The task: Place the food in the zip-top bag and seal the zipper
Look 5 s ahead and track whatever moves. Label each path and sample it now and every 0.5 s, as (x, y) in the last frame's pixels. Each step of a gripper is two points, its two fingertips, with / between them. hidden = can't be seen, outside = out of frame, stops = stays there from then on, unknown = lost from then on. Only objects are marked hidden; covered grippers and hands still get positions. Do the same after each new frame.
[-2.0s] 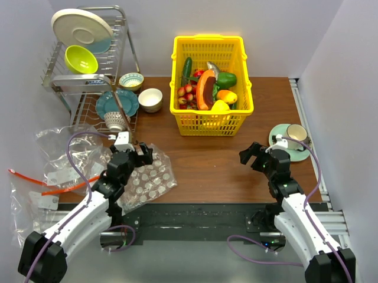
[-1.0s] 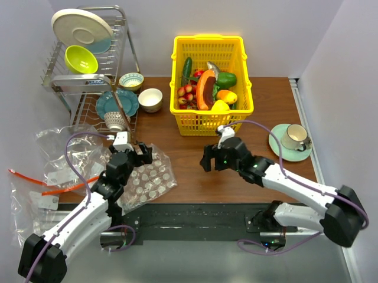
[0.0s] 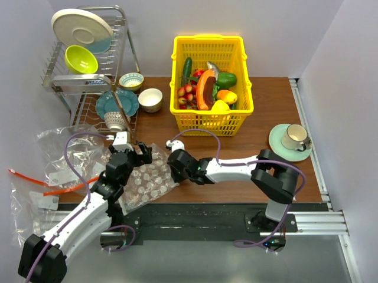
polka-dot zip-top bag: (146, 178) (181, 169) (207, 171) (213, 171) (213, 171) (214, 168) (213, 164) (213, 163) (211, 163) (210, 163) (209, 160)
robot's left gripper: (131, 149)/(150, 147) (131, 149)/(150, 148) (130, 148)/(149, 146) (130, 148)/(149, 146) (130, 148)/(149, 146) (129, 148)/(149, 146) (145, 149)/(161, 148) (180, 158)/(187, 158) (187, 163)/(193, 162) (192, 158)/(192, 158) (192, 154)/(192, 154)
robot's right gripper: (173, 175)/(173, 175) (210, 165)/(210, 165) (219, 167)/(233, 165) (181, 174)/(192, 169) (183, 177)/(191, 174) (189, 174)/(189, 174) (197, 171)/(197, 171) (199, 168)/(199, 168) (199, 168)/(199, 168) (200, 168)/(201, 168) (195, 167)/(204, 164)

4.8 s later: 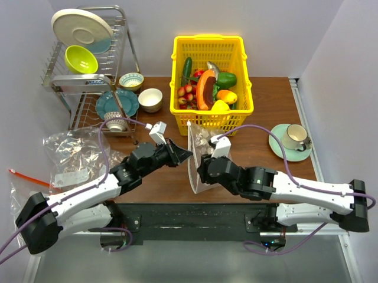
polka-dot zip-top bag: (209, 159) (209, 162) (203, 164) (169, 165) (154, 179) (160, 176) (160, 178) (154, 175) (155, 169) (156, 163) (157, 161)
robot's left gripper: (191, 153)/(191, 153) (193, 155)/(193, 155) (188, 159)/(188, 159) (164, 148)/(164, 148) (159, 170)/(159, 170) (165, 162)/(165, 162) (157, 164)/(157, 164) (156, 163)/(156, 163) (156, 158)/(156, 158) (158, 149)/(158, 149) (159, 150)/(159, 150)
robot's right gripper: (198, 169)/(206, 167) (193, 162)/(201, 159) (196, 159)/(198, 159) (174, 159)/(174, 159) (180, 173)/(180, 173) (196, 176)/(196, 176) (193, 177)/(194, 177) (186, 163)/(202, 158) (202, 110)/(222, 110) (196, 98)/(215, 96) (198, 99)/(209, 97)

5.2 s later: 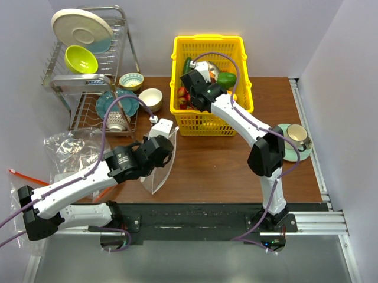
polka-dot zip-top bag: (157, 162) (158, 164) (159, 164) (159, 164) (164, 165) (171, 167) (178, 168) (185, 165) (188, 171) (178, 176) (166, 174)
orange and dark red meat slab: (206, 90) (210, 83) (207, 115) (205, 160) (202, 172) (197, 166) (193, 160) (192, 159) (193, 169) (183, 179) (171, 176)
robot's left gripper: (159, 152)/(159, 152) (159, 154)/(159, 154) (161, 155)/(161, 155) (164, 155)/(164, 155) (168, 155)/(168, 155) (180, 159)/(180, 159) (193, 165)/(193, 165) (194, 163)/(194, 163) (195, 164)/(195, 164) (169, 156)/(169, 156) (160, 156)/(160, 156)
robot's right gripper: (208, 97)/(210, 97) (216, 90)/(216, 90) (218, 125)/(218, 125) (215, 172)/(215, 172) (210, 180)/(211, 180) (200, 172)/(200, 172) (196, 166)/(196, 166) (194, 165)/(194, 165) (188, 169)/(194, 169) (201, 158)/(207, 157) (206, 122)/(214, 121)

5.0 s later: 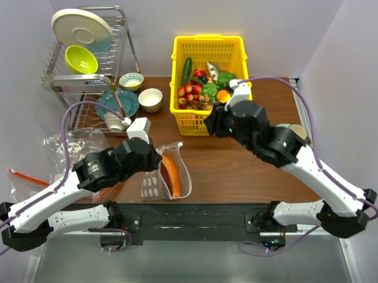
polka-dot zip-top bag: (165, 174) (159, 177) (158, 177) (158, 177) (159, 177) (160, 176) (168, 174) (176, 171) (181, 171) (186, 169) (187, 167)
orange and dark red meat slab: (170, 176) (166, 181) (166, 182) (166, 182) (167, 182) (168, 181) (175, 177) (183, 173) (191, 170) stops
yellow bell pepper: (220, 111) (220, 111) (220, 111) (220, 110) (219, 108) (214, 108) (199, 149) (191, 169) (191, 166) (181, 171) (172, 176)
robot's left gripper: (161, 157)/(161, 157) (165, 164)/(165, 164) (165, 166)/(165, 166) (164, 166)/(164, 166) (164, 166)/(164, 166) (166, 164)/(166, 164) (171, 156)/(171, 156) (179, 152)/(179, 152) (184, 152)/(184, 152) (190, 151)/(190, 151) (185, 152)/(185, 152)
robot's right gripper: (206, 119)/(214, 118) (208, 95)/(230, 94) (212, 103)/(232, 105) (215, 108)/(230, 111) (215, 93)/(230, 95) (212, 104)/(224, 103) (197, 156)/(204, 152) (192, 175)/(197, 171) (190, 167)/(198, 165) (179, 174)/(191, 170) (196, 169)/(208, 165)

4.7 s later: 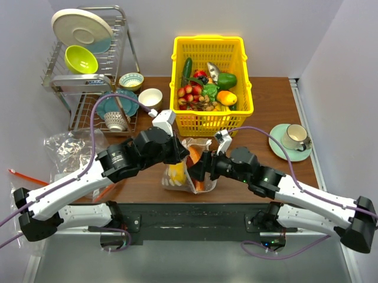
polka-dot zip-top bag: (188, 167) (185, 167) (188, 165) (175, 168) (158, 175) (156, 177) (157, 175) (158, 174) (161, 172) stops
orange and dark red meat slab: (196, 169) (191, 170) (192, 169) (178, 171) (161, 178) (160, 180) (162, 178) (163, 176) (166, 174) stops
yellow bell pepper: (176, 173) (169, 179) (179, 181) (165, 184) (141, 186) (139, 185) (140, 184) (143, 181) (147, 176) (149, 174) (149, 174)
robot's left gripper: (188, 152)/(188, 152) (183, 152)/(183, 152) (179, 154)/(179, 154) (161, 157)/(161, 157) (152, 159)/(152, 159) (154, 160)/(154, 160) (155, 159)/(155, 159) (155, 154)/(155, 154) (157, 151)/(157, 151) stops
robot's right gripper: (185, 172)/(197, 167) (205, 170)/(218, 167) (211, 167)/(211, 167) (199, 156)/(200, 155) (189, 158)/(203, 153) (206, 129)/(229, 123) (215, 101)/(239, 100) (210, 92)/(231, 92) (208, 96)/(229, 95) (218, 98)/(238, 93) (223, 105)/(236, 101)

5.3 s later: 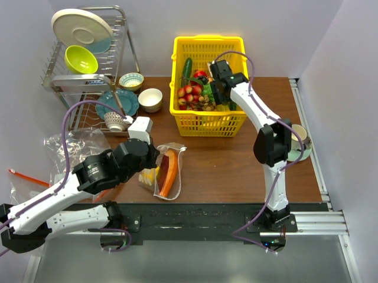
polka-dot zip-top bag: (162, 171) (162, 171) (169, 168) (175, 168) (181, 169) (188, 168) (190, 167) (189, 167) (185, 167) (184, 166) (187, 167)
orange and dark red meat slab: (168, 173) (168, 173) (175, 170) (181, 171) (186, 171) (197, 171) (199, 169) (197, 168) (192, 168) stops
yellow bell pepper: (149, 174) (149, 174) (156, 171) (161, 171) (165, 172) (170, 176) (172, 178) (173, 178) (167, 176) (167, 172) (168, 179)
orange-yellow mango: hidden (217, 78) (189, 135) (189, 150) (189, 157) (198, 153) (200, 149) (197, 148) (189, 159) (181, 161) (177, 166)
robot's left gripper: (158, 151)/(158, 151) (160, 151)/(160, 151) (165, 147)/(165, 147) (174, 148)/(174, 148) (182, 149)/(182, 149) (194, 151)/(194, 151) (196, 150)/(196, 150) (188, 151)/(188, 151) (182, 147)/(182, 147) (183, 150)/(183, 150) (181, 151)/(181, 151)
robot's right gripper: (224, 102)/(237, 97) (218, 90)/(234, 86) (194, 149)/(206, 140) (190, 176)/(200, 169) (192, 171)/(205, 167) (195, 163)/(209, 162) (193, 161)/(207, 161) (201, 158)/(215, 156) (190, 172)/(204, 170) (181, 167)/(195, 168) (181, 158)/(199, 160)

